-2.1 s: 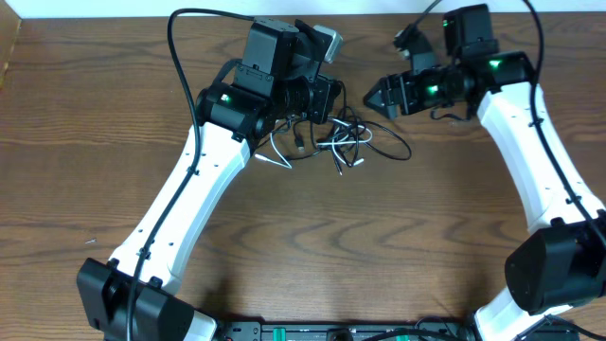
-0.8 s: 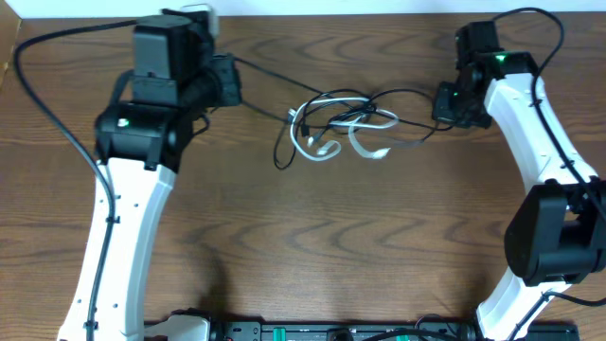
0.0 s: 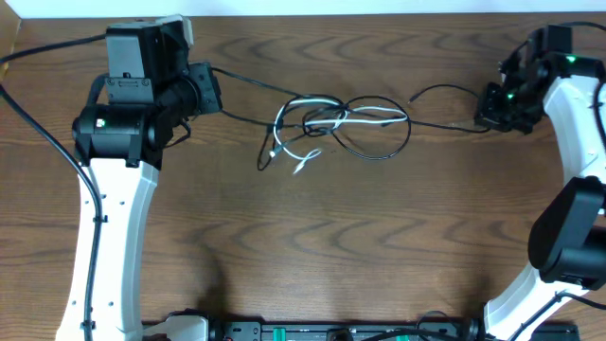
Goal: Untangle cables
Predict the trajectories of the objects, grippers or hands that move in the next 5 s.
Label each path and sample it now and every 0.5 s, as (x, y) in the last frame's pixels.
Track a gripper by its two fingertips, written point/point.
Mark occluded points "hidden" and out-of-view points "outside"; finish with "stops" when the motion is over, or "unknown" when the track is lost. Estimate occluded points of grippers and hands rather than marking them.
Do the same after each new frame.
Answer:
white cable: (324, 125) (320, 155) (347, 169) (364, 173) (369, 175) (371, 176) (373, 174) (356, 155) (335, 139) (321, 134) (308, 129)
long knotted black cable: (381, 119) (377, 150) (390, 147) (402, 143) (409, 143) (413, 144) (413, 144) (404, 142) (392, 146) (383, 155) (373, 165)
black USB cable: (298, 117) (295, 153) (311, 166) (323, 169) (328, 170) (331, 170) (331, 170) (325, 160) (313, 155) (302, 157) (291, 159)
robot's left gripper: (206, 79)/(208, 79) (254, 108)/(260, 108) (253, 113)/(282, 116) (323, 121)/(345, 139) (373, 143)/(389, 163) (377, 158)/(390, 176) (380, 164)/(387, 174) (354, 149)/(355, 150) (331, 67)/(333, 68) (307, 17)/(309, 18) outside
robot's right gripper: (478, 121)/(478, 121) (464, 120)/(464, 120) (451, 90)/(451, 90) (459, 88)/(459, 88) (460, 90)/(460, 90) (462, 91)/(462, 91) (462, 91)/(462, 91) (467, 93)/(467, 93) (470, 108)/(470, 108) (446, 127)/(482, 136) (430, 85)/(467, 86)

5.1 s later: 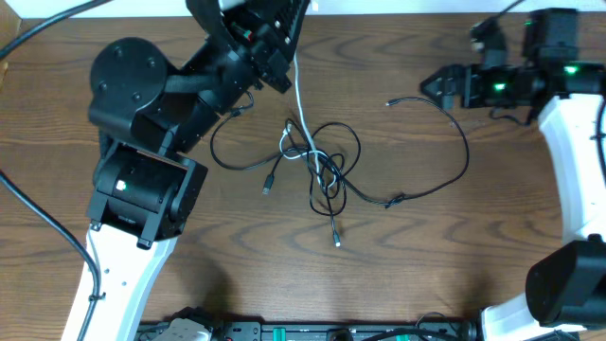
white cable: (305, 128) (302, 131) (299, 134) (310, 127) (341, 107) (375, 98) (411, 87) (438, 62) (476, 56) (563, 52) hidden
long knotted black cable: (371, 167) (371, 167) (371, 167) (379, 165) (400, 159) (415, 158) (422, 153) (427, 142) stops
black USB cable: (289, 159) (289, 159) (289, 159) (302, 155) (335, 144) (353, 140) (358, 133) (366, 119) (365, 125) stops
robot's left gripper: outside outside outside outside outside (279, 56)/(309, 55) (280, 76)/(310, 75) (283, 89)/(311, 88) (305, 129)/(331, 131) stops
robot's right gripper: (416, 89)/(453, 87) (341, 133)/(368, 115) (308, 179)/(320, 157) (301, 159)/(301, 159) (361, 81)/(361, 81) (386, 81)/(386, 81) (416, 2)/(416, 2) outside outside outside outside

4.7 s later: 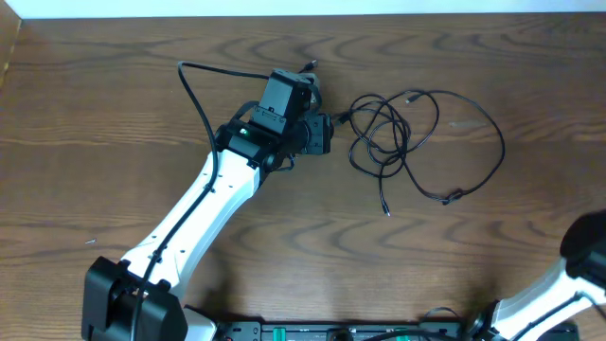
long knotted black cable: (426, 147) (426, 147) (426, 147) (426, 147) (426, 147) (426, 147) (420, 146) (405, 144) (389, 142) stops
black USB cable: (365, 125) (365, 125) (365, 125) (365, 125) (365, 125) (365, 125) (359, 126) (345, 127) (330, 129) stops
robot's left gripper: (306, 127)/(331, 130) (307, 125)/(332, 128) (309, 122)/(335, 125) (343, 134)/(367, 140) (355, 132)/(377, 132) (348, 125)/(367, 122) (354, 120)/(357, 120) (348, 106)/(350, 106) (333, 93)/(335, 93) stops
robot's right gripper: outside (602, 46)/outside (598, 34)/outside (520, 48)/(563, 65) (504, 56)/(545, 71) (497, 62)/(538, 76) (477, 62)/(519, 74) (430, 72)/(471, 77) (392, 93)/(423, 83) (363, 130)/(380, 107) (337, 125)/(348, 102)

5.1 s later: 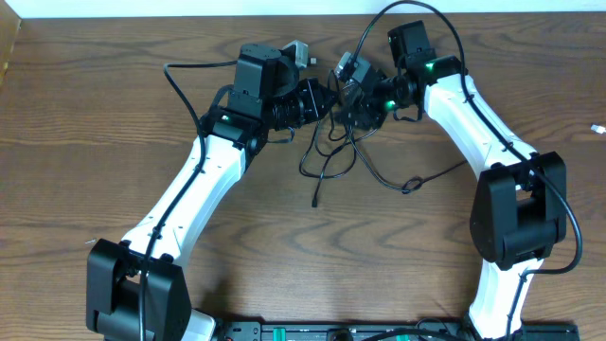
long knotted black cable: (386, 143) (401, 116) (377, 152) (377, 152) (374, 137) (369, 123) (367, 117) (364, 113) (362, 121) (353, 140) (329, 186)
black USB cable: (329, 131) (341, 90) (309, 150) (309, 150) (314, 125) (307, 116) (299, 108) (292, 104) (285, 114) (270, 131) (241, 158)
robot's left gripper: (335, 95)/(336, 95) (303, 105)/(304, 104) (291, 118)/(293, 118) (291, 115)/(293, 114) (305, 80)/(306, 79) (293, 60)/(295, 60) (279, 56)/(280, 56) (261, 59)/(263, 59) (227, 85)/(228, 85) (211, 95)/(213, 94) (220, 93)/(221, 92)
robot's right gripper: (337, 115)/(345, 102) (401, 61)/(401, 61) (445, 61)/(447, 62) (394, 89)/(421, 88) (384, 102)/(411, 96) (356, 126)/(380, 112) (341, 150)/(361, 136) (350, 144)/(350, 144) (394, 89)/(394, 89) (504, 46)/(504, 46) (481, 55)/(490, 56)

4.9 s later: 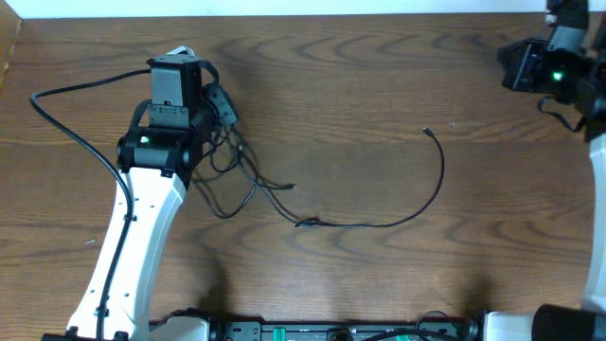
long knotted black cable: (327, 189) (336, 170) (350, 172) (360, 162) (363, 157) (372, 147) (407, 135) (431, 156) (436, 161) stops
black USB cable: (232, 169) (278, 117) (301, 125) (311, 112) (317, 103) (329, 98) (365, 100) (391, 127) (402, 137) stops
robot's left gripper: (214, 98)/(216, 97) (261, 61)/(262, 60) (299, 58)/(301, 58) (303, 37)/(305, 36) (302, 35)/(303, 34) (279, 33)/(280, 32) (225, 66)/(226, 65) (220, 103)/(221, 102) (235, 116)/(237, 115) (289, 110)/(314, 109) (327, 124)/(362, 128)
robot's right gripper: (496, 53)/(497, 53) (431, 66)/(452, 63) (380, 79)/(398, 73) (339, 92)/(357, 86) (322, 89)/(342, 86) (373, 96)/(389, 99) (441, 105)/(456, 110) (473, 116)/(485, 121) (456, 111)/(477, 115) (431, 105)/(460, 109) (431, 105)/(462, 109)

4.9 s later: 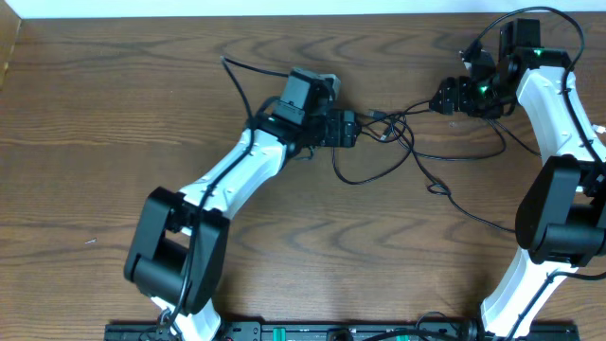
long knotted black cable: (436, 161) (434, 160) (420, 159) (411, 158) (411, 157) (391, 136) (380, 128) (375, 130) (393, 123) (411, 134) (413, 137)
black USB cable: (402, 137) (402, 137) (383, 130) (369, 124) (369, 123) (339, 107) (323, 103) (317, 107) (318, 109) (355, 137) (368, 142)
robot's left gripper: (326, 123)/(360, 127) (337, 132)/(359, 135) (326, 112)/(328, 112) (317, 110)/(319, 110) (326, 106)/(328, 106) (317, 95)/(318, 95) (256, 101)/(258, 100) (252, 102)/(254, 102) (249, 104)/(253, 103) (238, 111)/(263, 106) (253, 106)/(288, 103)
robot's right gripper: (431, 105)/(461, 109) (430, 105)/(462, 109) (414, 107)/(446, 109) (384, 105)/(409, 105) (344, 119)/(363, 116) (366, 125)/(381, 126) (399, 123)/(400, 123) (391, 120)/(392, 121) (412, 76)/(414, 76) (407, 75)/(408, 75) (396, 78)/(397, 78)

